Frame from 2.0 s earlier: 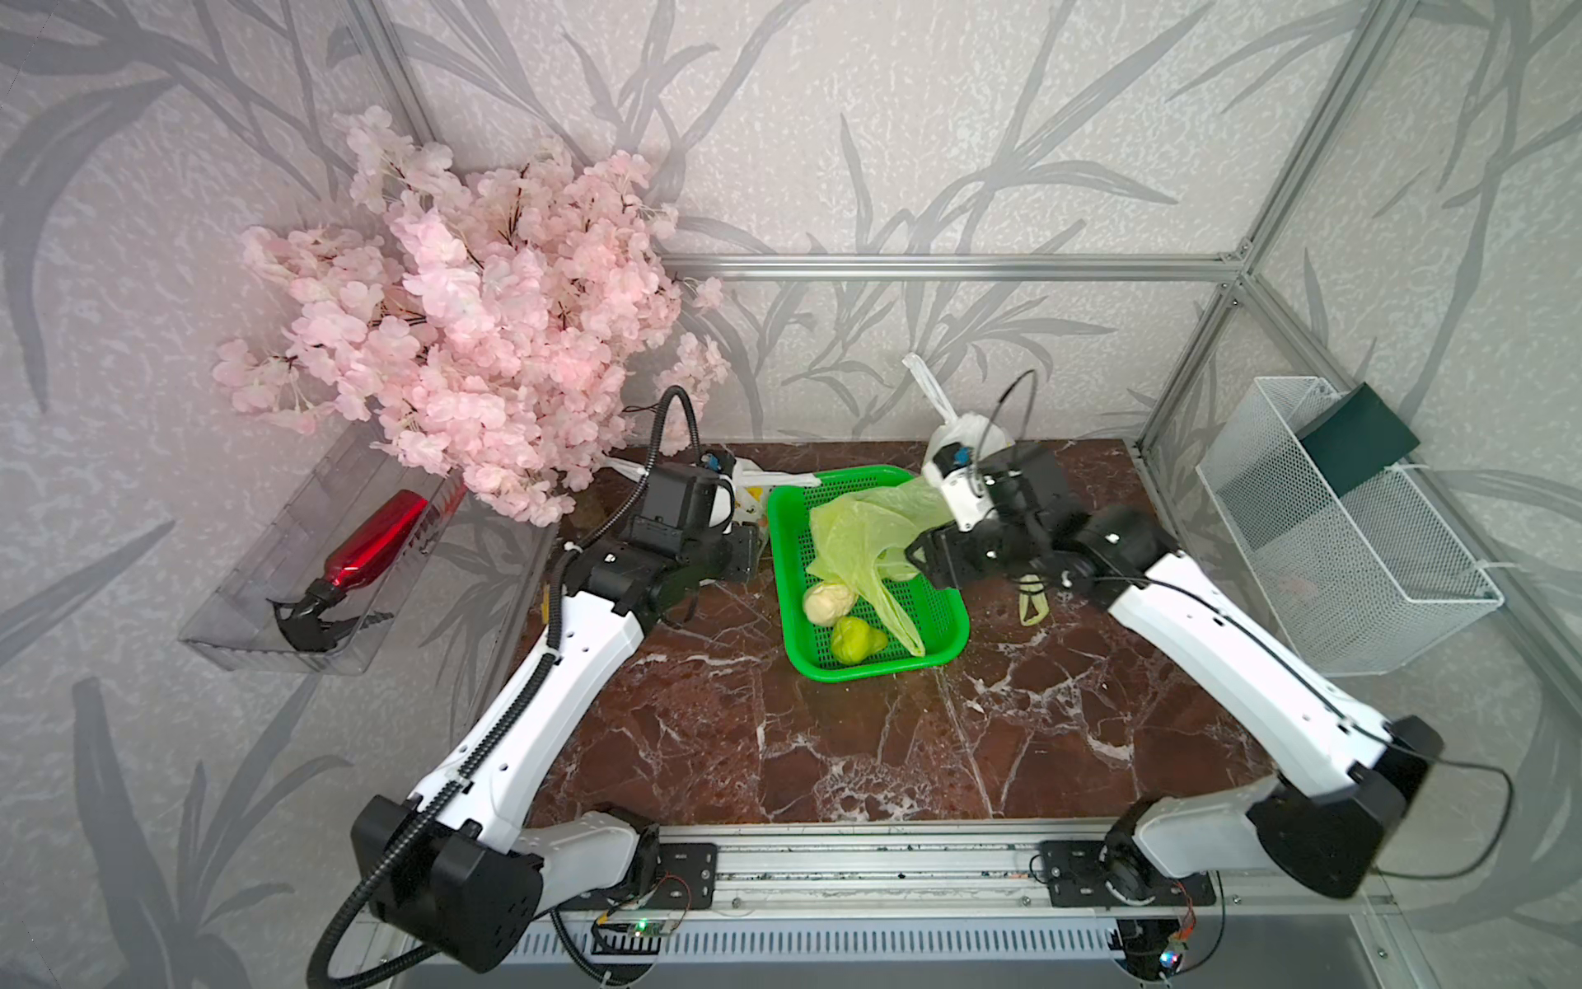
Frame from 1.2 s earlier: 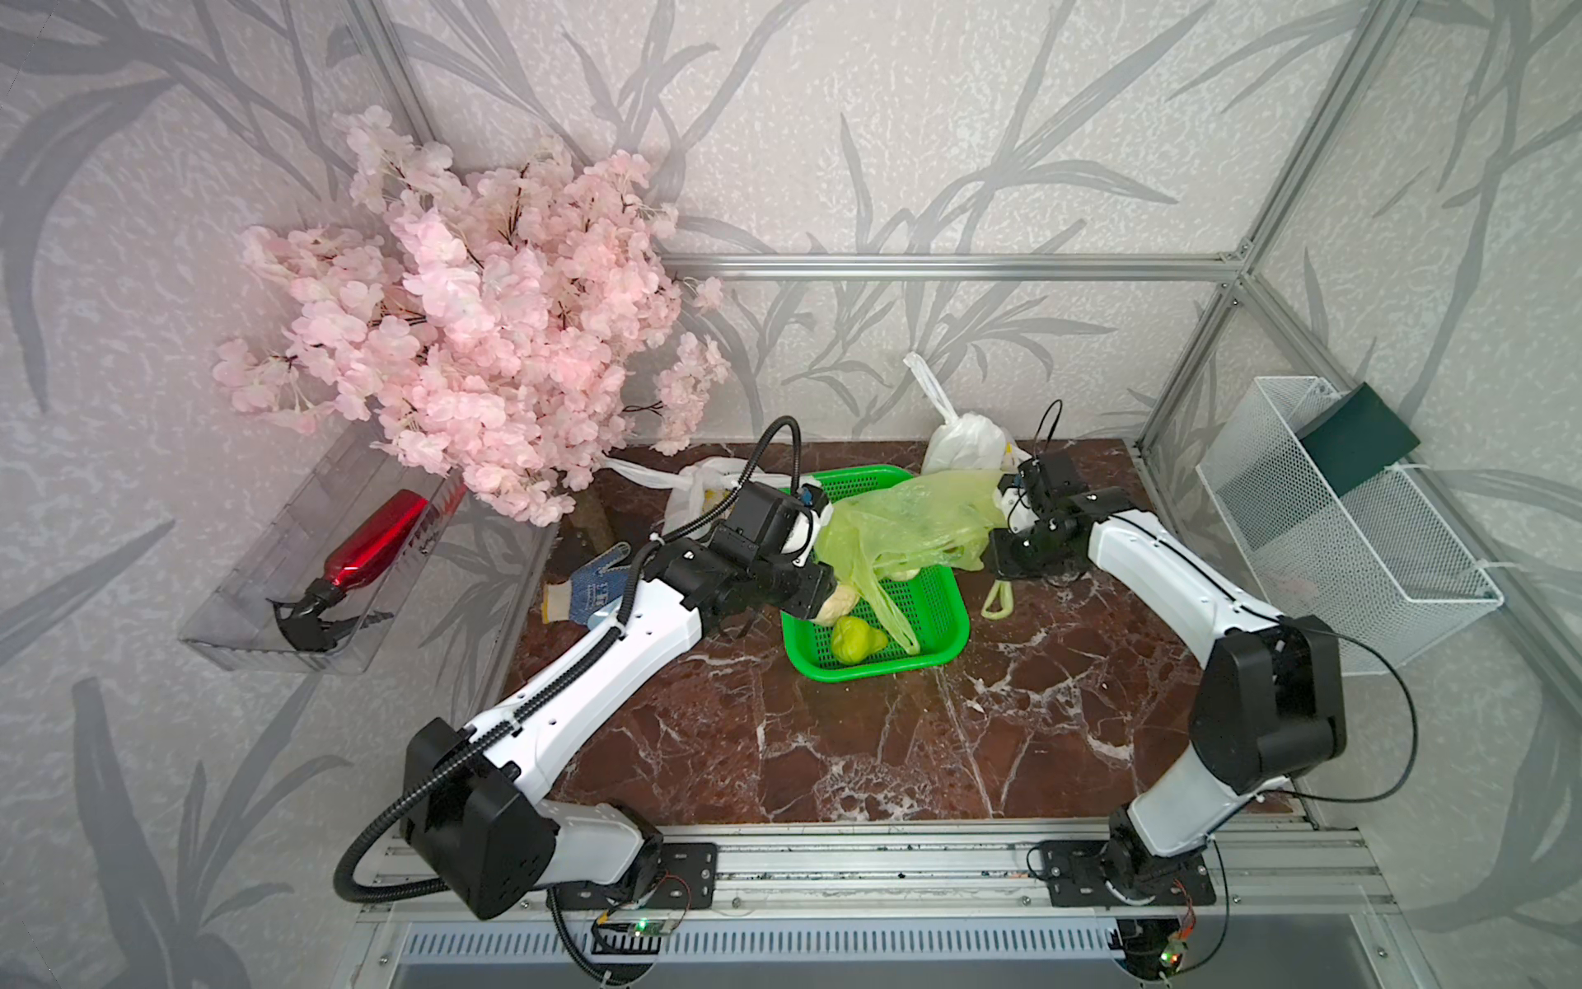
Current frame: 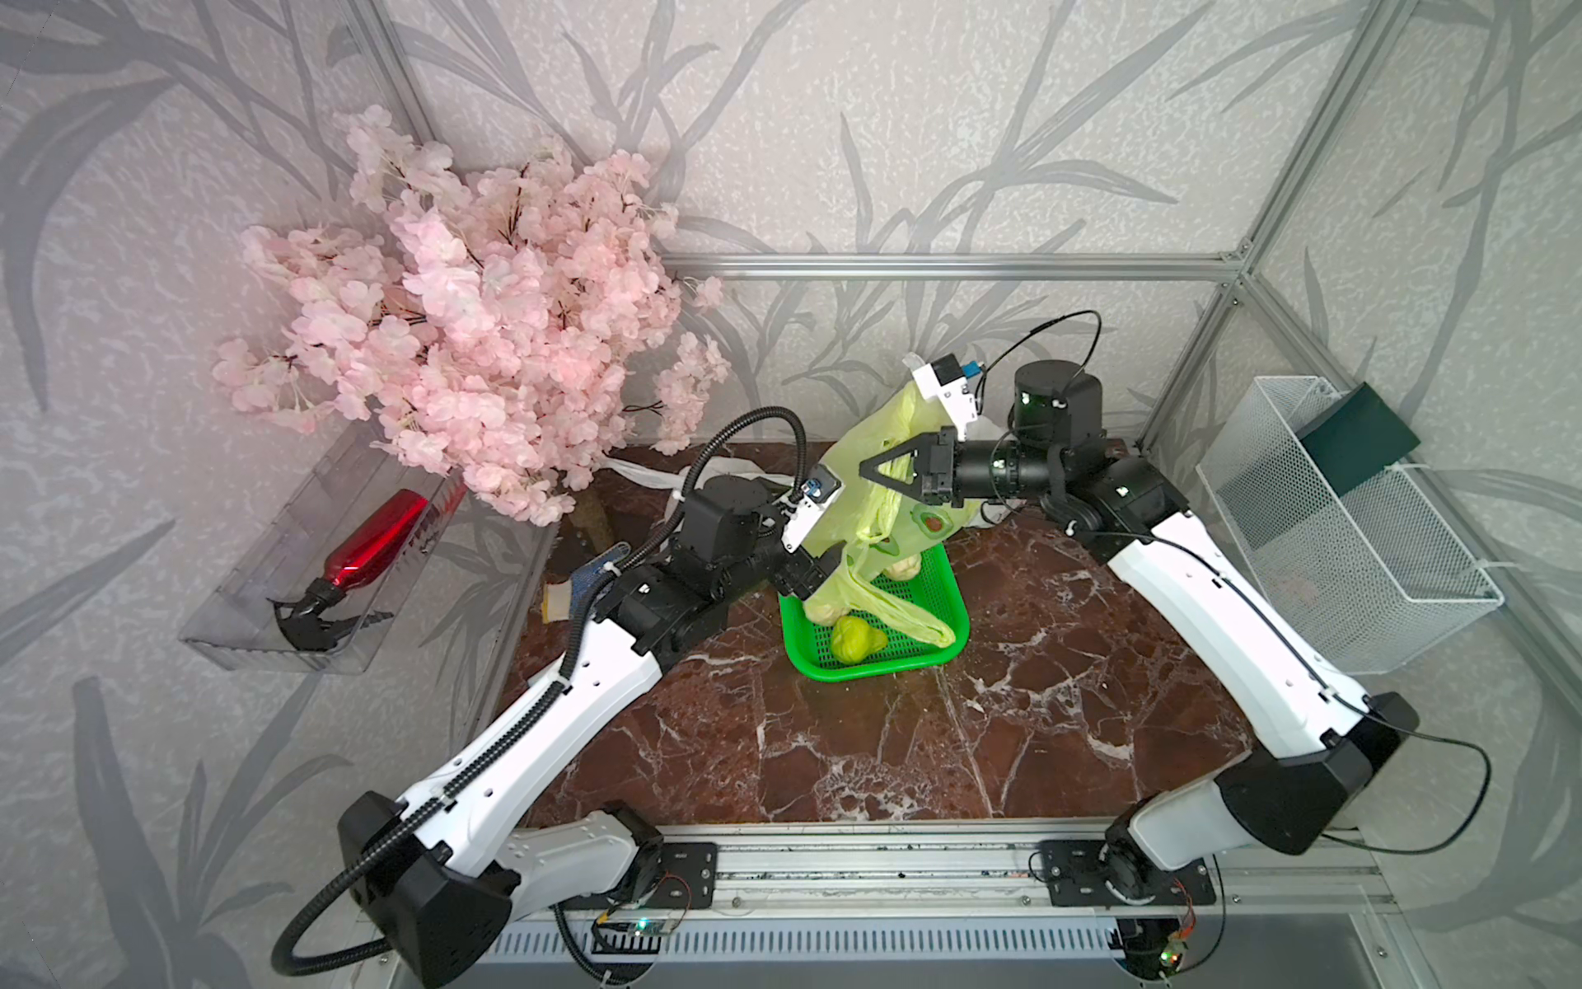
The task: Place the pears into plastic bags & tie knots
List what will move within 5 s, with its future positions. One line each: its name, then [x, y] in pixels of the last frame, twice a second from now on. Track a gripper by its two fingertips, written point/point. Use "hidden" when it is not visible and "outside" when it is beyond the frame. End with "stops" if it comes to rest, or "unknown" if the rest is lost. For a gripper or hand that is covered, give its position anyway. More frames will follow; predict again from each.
yellow-green plastic bag: [885, 512] [873, 517] [845, 532] [806, 547] [766, 563] [735, 578] [736, 585] [735, 582] [737, 574] [722, 613] [727, 608]
pale cream pear: [831, 601] [831, 601] [831, 601] [828, 596] [825, 592] [824, 589] [832, 588] [844, 568] [774, 527] hidden hidden
robot's left gripper: [794, 493]/[842, 544] [810, 492]/[853, 540] [790, 521]/[791, 522] [697, 505]/[698, 505] [713, 573]/[714, 573] [694, 563]/[695, 563] [698, 574]/[699, 574] [694, 569]/[695, 568] [709, 559]/[709, 558] [730, 580]/[731, 579] [736, 570]/[737, 570]
robot's right gripper: [861, 467]/[862, 467] [845, 469]/[845, 469] [834, 441]/[842, 452] [899, 466]/[924, 480] [830, 607]/[873, 602] [805, 593]/[850, 612] [811, 576]/[841, 600] [849, 570]/[881, 575] [760, 541]/[786, 524] [724, 584]/[756, 572] [713, 571]/[742, 575]

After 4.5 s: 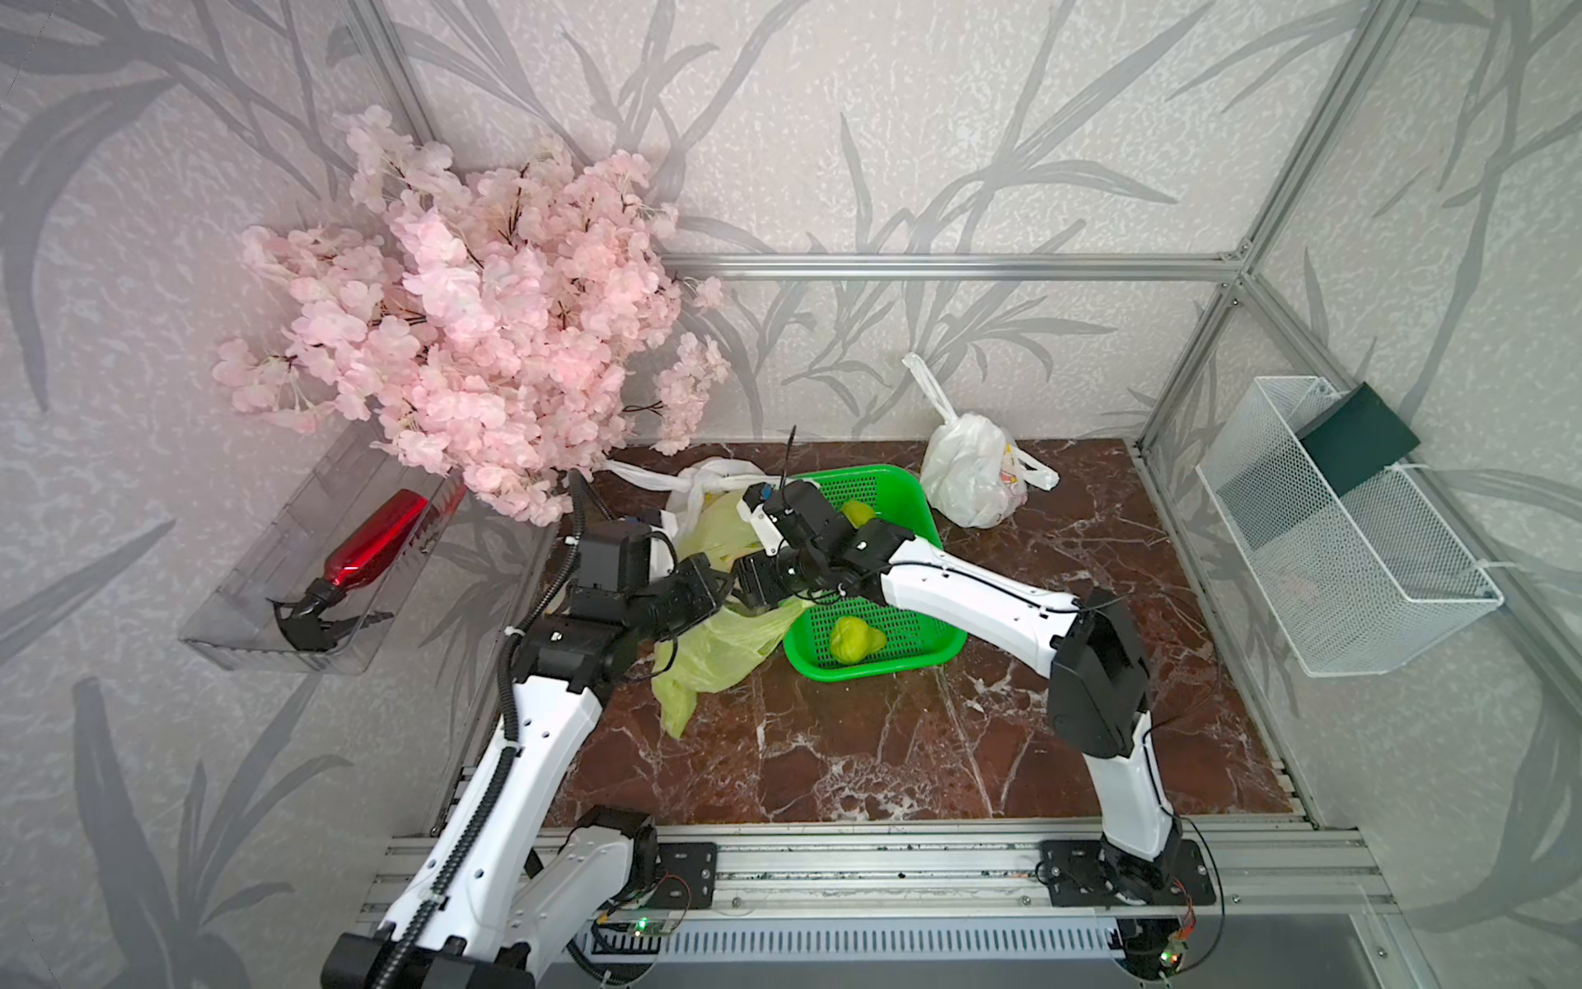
yellow-green plastic bag: [722, 613] [727, 608] [732, 607] [737, 606] [737, 608] [757, 611] [766, 623] [756, 623] [739, 638] stops
green pear: [855, 640] [855, 640] [855, 640] [855, 640] [855, 640] [855, 640] [855, 640] [855, 640] [855, 640] [855, 640] [833, 617]
robot's left gripper: [730, 580]/[731, 579] [736, 570]/[737, 570] [745, 571]/[745, 570] [723, 576]/[724, 576] [732, 583]/[732, 582] [755, 584]/[756, 584] [756, 594]/[756, 594] [740, 611]/[740, 611] [701, 620]/[702, 620] [709, 616]/[710, 616] [703, 638]/[705, 638]
robot's right gripper: [724, 584]/[756, 572] [713, 571]/[742, 575] [734, 538]/[768, 530] [813, 567]/[844, 548] [809, 581]/[841, 569] [743, 560]/[767, 571] [720, 576]/[747, 584] [692, 586]/[731, 583] [807, 584]/[842, 581] [826, 648]/[869, 631] [840, 626]/[855, 617]

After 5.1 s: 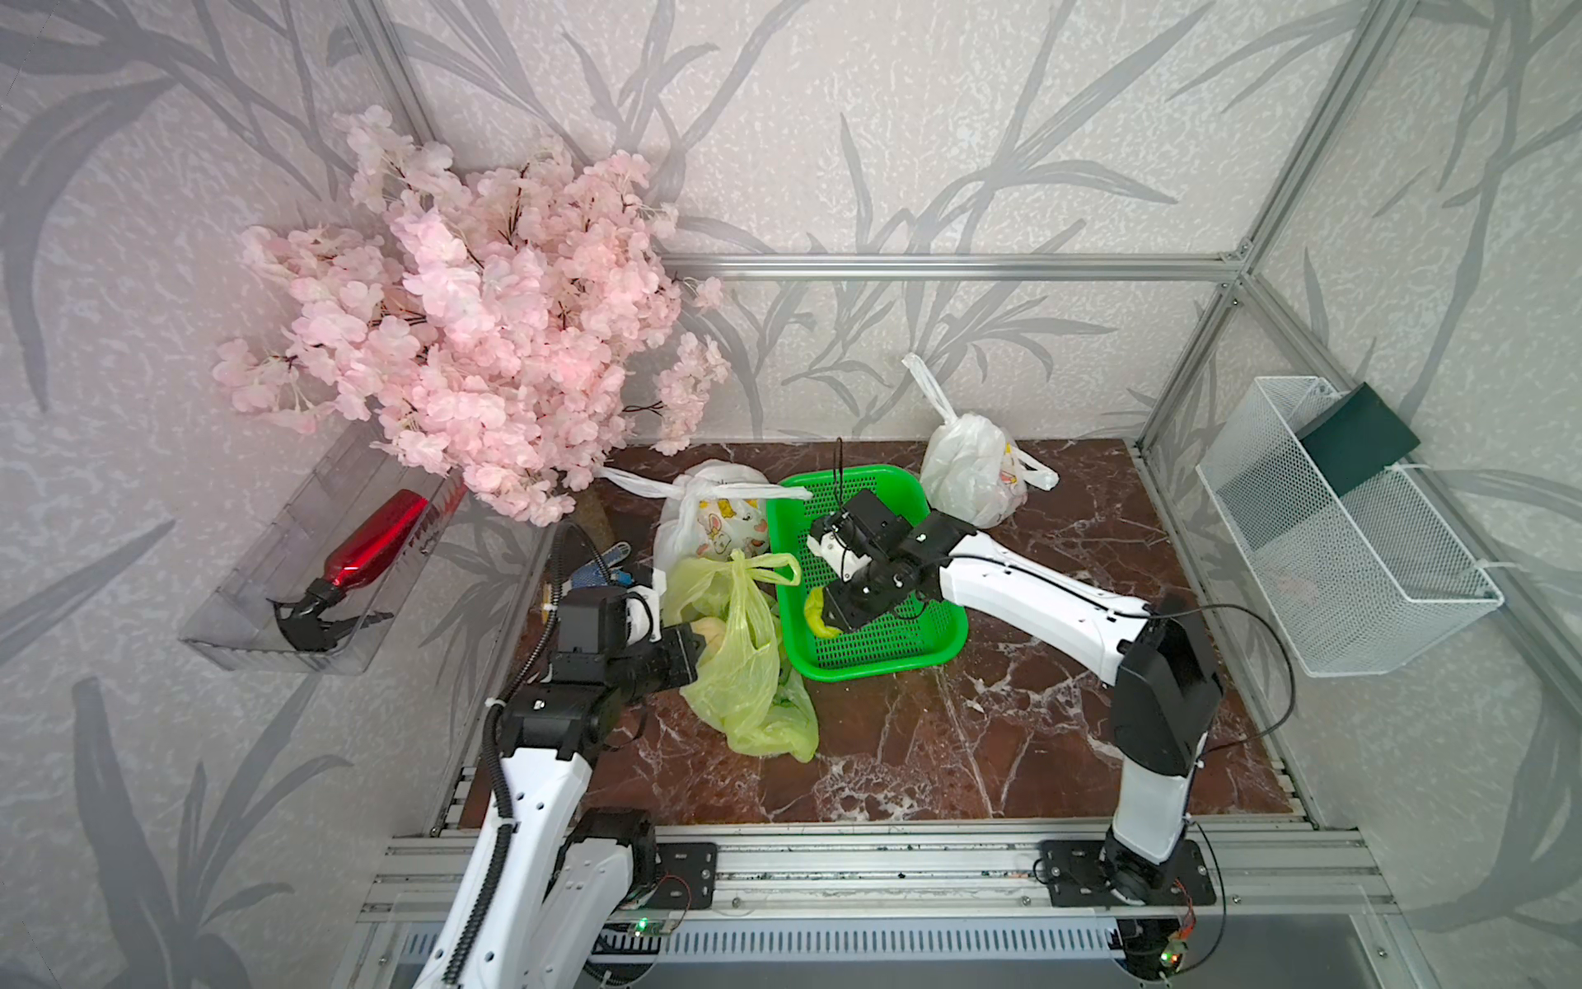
yellow-green plastic bag: [742, 653] [744, 658] [738, 667] [721, 687] [717, 690] [721, 679] [731, 674] [739, 670] [752, 654] [769, 632] [776, 637]
green plastic basket: [865, 574] [865, 574] [865, 574] [865, 574] [865, 573] [864, 565] [868, 534] [868, 512] stops
green pear: [828, 611] [749, 574] [703, 600] [706, 642] [714, 658] [713, 660] [721, 656] [731, 652] [760, 632] [791, 606] [777, 607]
pale cream pear: hidden [897, 559] hidden [897, 559] [897, 558] [898, 552] [900, 528] [900, 501] [900, 499] [900, 499] hidden
green pear: hidden hidden hidden [853, 519] [853, 519] [854, 516] [860, 495] [860, 474] stops
robot's left gripper: [701, 641]/[702, 641] [701, 646]/[702, 646] [691, 645]/[692, 645] [691, 646]/[692, 646] [684, 647]/[685, 647] [687, 646]/[688, 646] [701, 641]/[702, 641] [711, 631]/[711, 631] [712, 636]/[713, 635] [701, 590]/[702, 590] [720, 618]/[720, 617]
robot's right gripper: [823, 620]/[839, 611] [746, 584]/[761, 575] [708, 627]/[724, 621] [702, 655]/[723, 645] [723, 650]/[756, 636] [810, 688]/[821, 687] [830, 634]/[856, 633] [786, 690]/[821, 690] [798, 680]/[800, 680] [833, 576]/[833, 576] [879, 526]/[916, 529]

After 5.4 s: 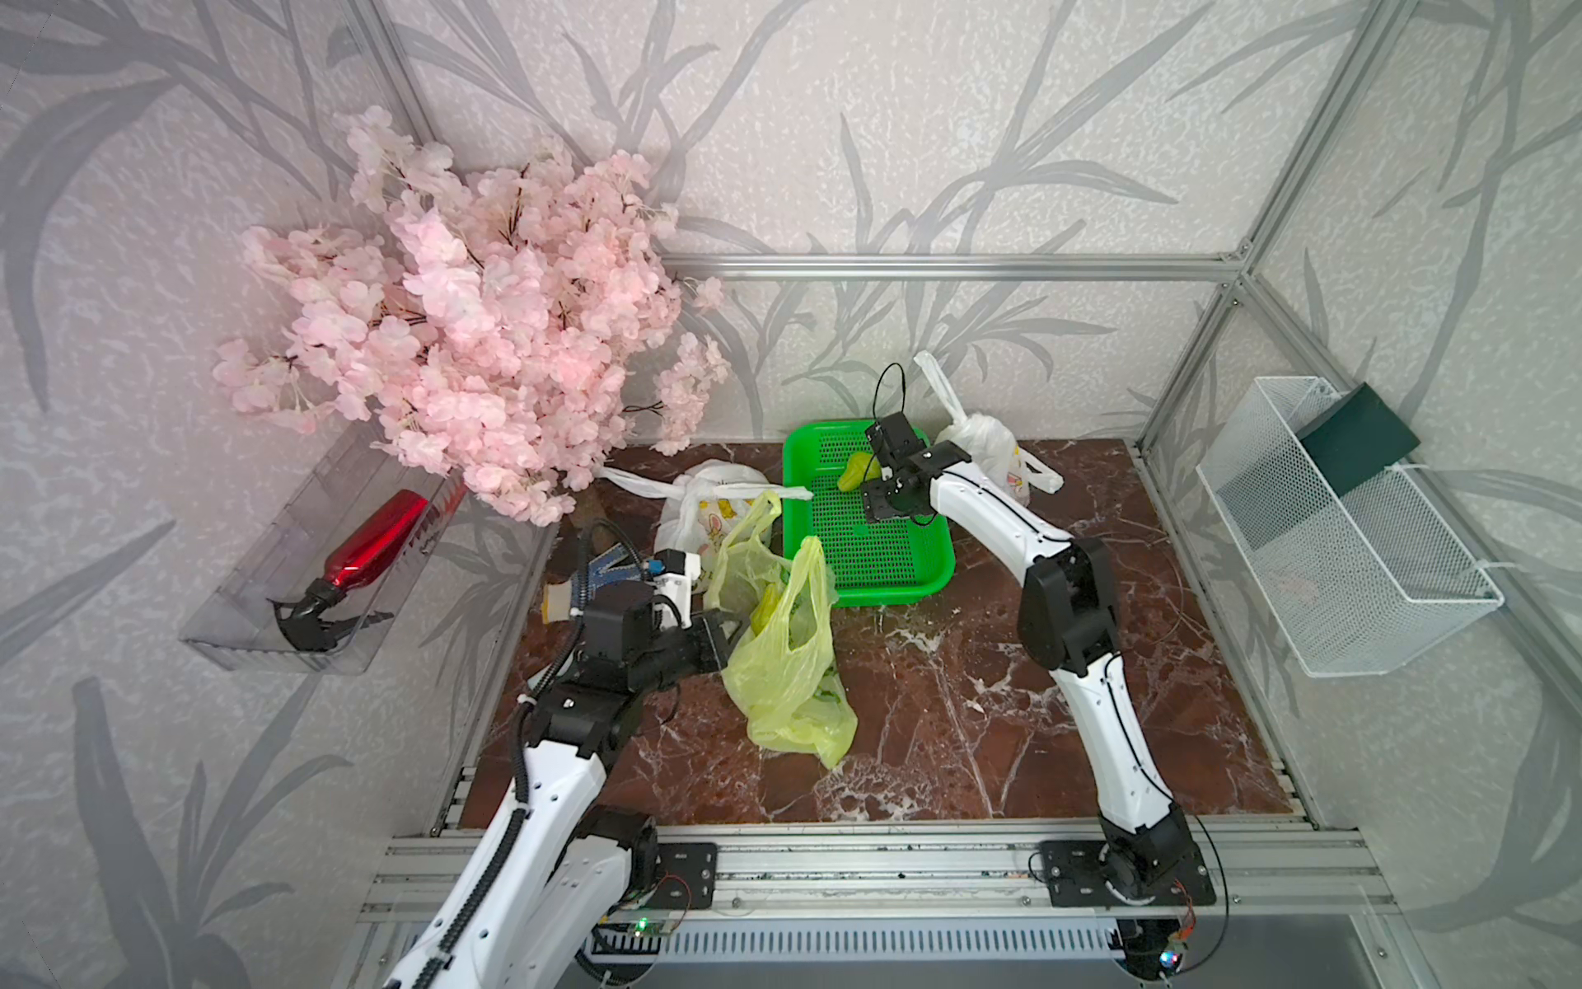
yellow-green plastic bag: [781, 640] [776, 642] [769, 646] [764, 659] [760, 669] [761, 661] [764, 658] stops
pale cream pear: hidden hidden [719, 546] [718, 603] [747, 626] [740, 626] [727, 633] stops
robot's left gripper: [745, 619]/[746, 619] [745, 621]/[745, 621] [714, 628]/[715, 628] [711, 634]/[712, 634] [714, 634]/[714, 633] stops
robot's right gripper: [871, 503]/[912, 497] [875, 508]/[905, 498] [798, 527]/[829, 510] [729, 629]/[757, 617] [727, 628]/[763, 614] [822, 497]/[861, 499] [841, 467]/[877, 479] [850, 480]/[865, 486] [853, 452]/[887, 462] [855, 456]/[888, 464] [857, 476]/[885, 482]

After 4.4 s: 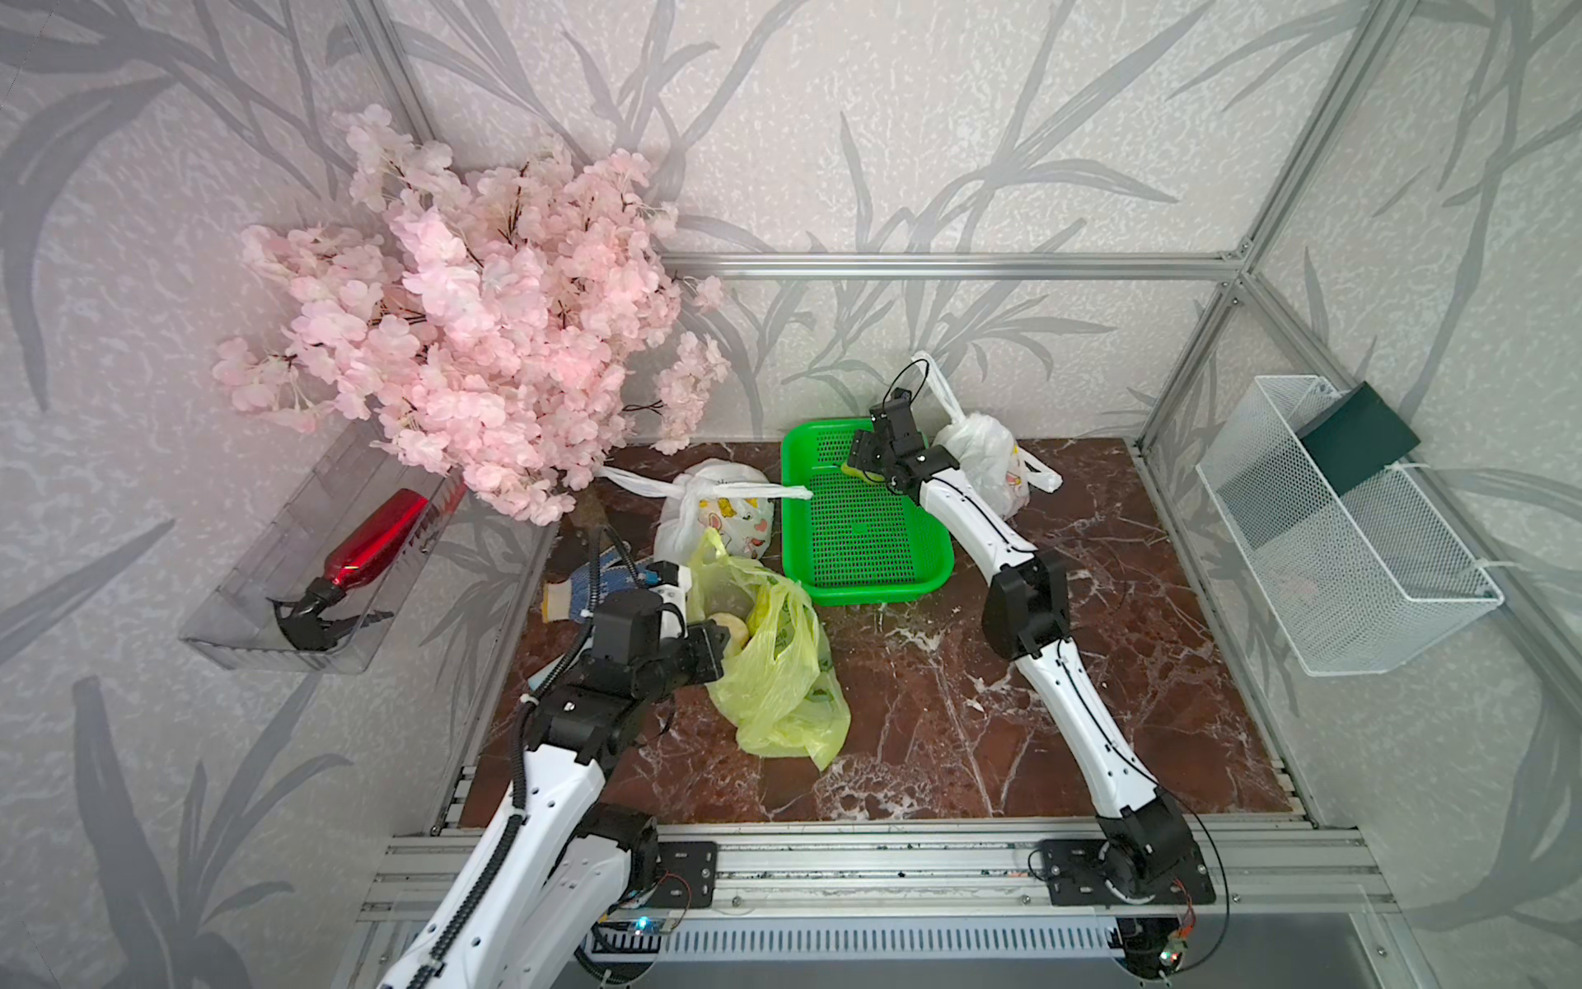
yellow-green plastic bag: [769, 660] [770, 654] [771, 647] [770, 655] [767, 686] [768, 682] [770, 668] [771, 666] [765, 654] [803, 629] [832, 620]
pale cream pear: [729, 633] [728, 631] [727, 630] [728, 633] [731, 639] [733, 639] [734, 638] [734, 638] [773, 626] [816, 624] [844, 635]
green pear: [860, 465] [848, 483] [806, 529] [753, 596] [750, 635] [752, 643] [755, 643] [756, 643] [777, 640] [806, 638] [823, 641]
robot's left gripper: [727, 634]/[728, 634] [727, 633]/[727, 633] [718, 628]/[719, 627] [716, 628]/[717, 628] [716, 639]/[717, 639] [712, 638]/[713, 638] [713, 636]/[713, 636] [715, 634]/[716, 634] [732, 611]/[733, 612] [781, 561]/[782, 561] [768, 505]/[799, 520]
robot's right gripper: [853, 441]/[888, 450] [859, 473]/[886, 478] [797, 527]/[827, 518] [718, 570]/[748, 546] [756, 651]/[781, 621] [714, 628]/[747, 600] [748, 574]/[782, 546] [714, 563]/[744, 529] [773, 566]/[774, 565] [870, 547]/[870, 547] [917, 509]/[917, 509]

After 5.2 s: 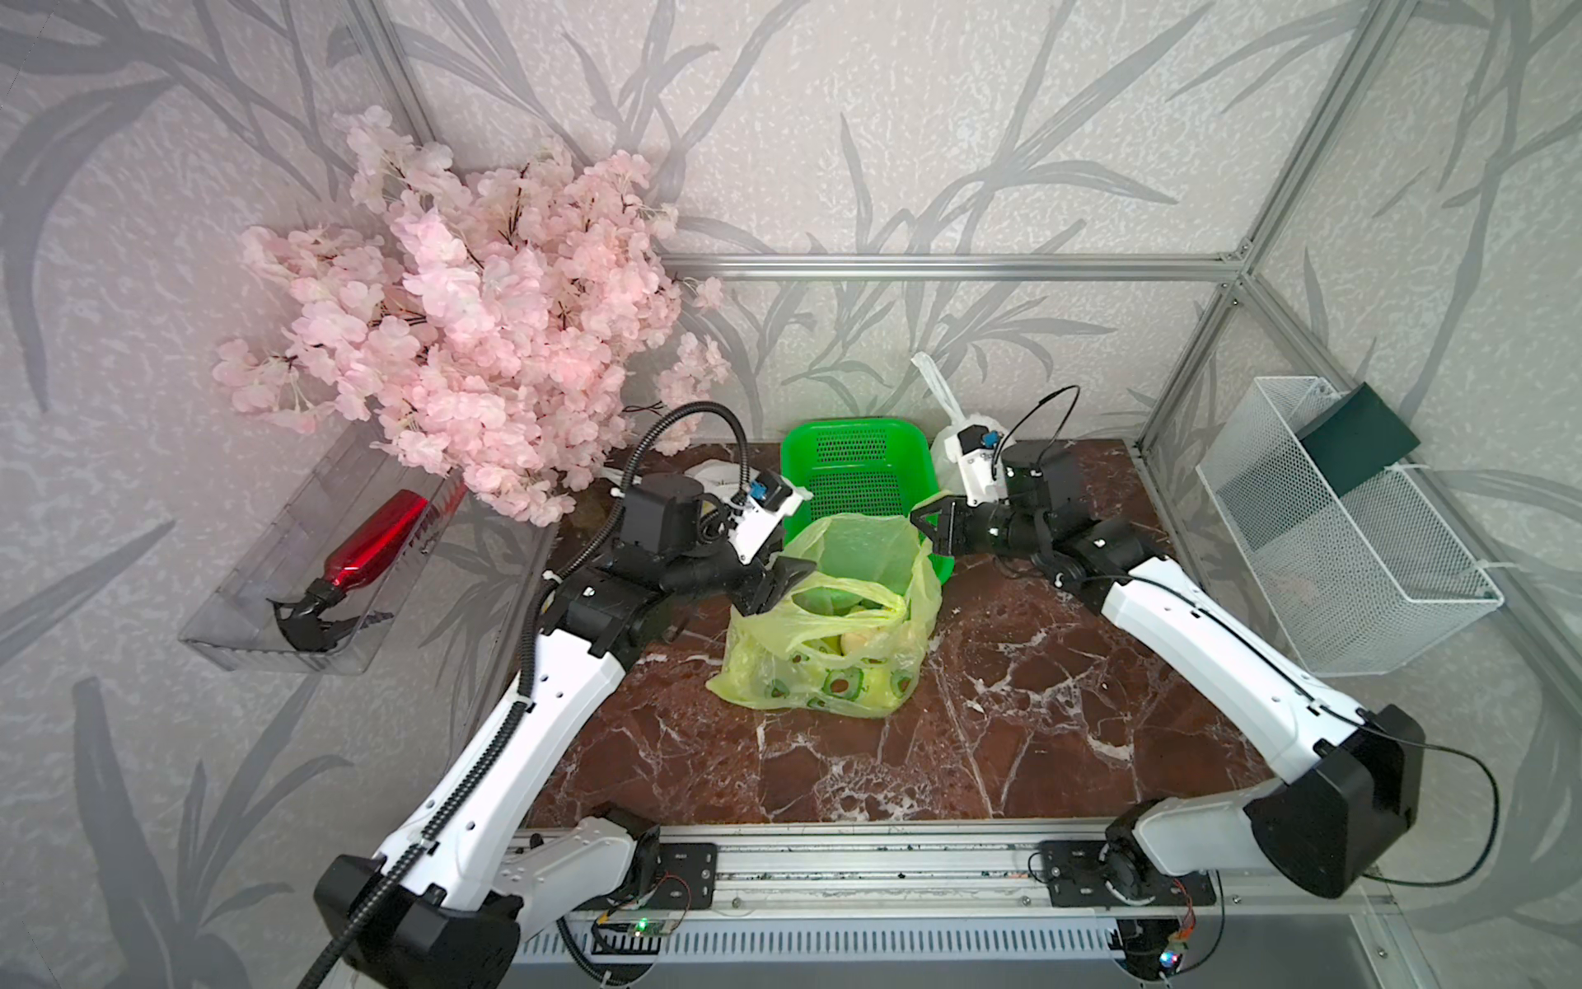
robot's left gripper: [781, 530]/[809, 562] [814, 581]/[829, 639] [828, 578]/[829, 579] [826, 533]/[827, 534] [827, 537]/[827, 537] [776, 511]/[822, 544] [835, 504]/[853, 536] [804, 502]/[805, 503] [772, 507]/[774, 507] stops
robot's right gripper: [912, 514]/[912, 514] [909, 517]/[909, 517] [921, 514]/[921, 514] [936, 519]/[972, 514] [852, 502]/[873, 496] [834, 489]/[834, 489] [832, 485]/[832, 485] [938, 488]/[966, 489] [956, 573]/[996, 563] [913, 569]/[959, 551] [918, 541]/[920, 540]

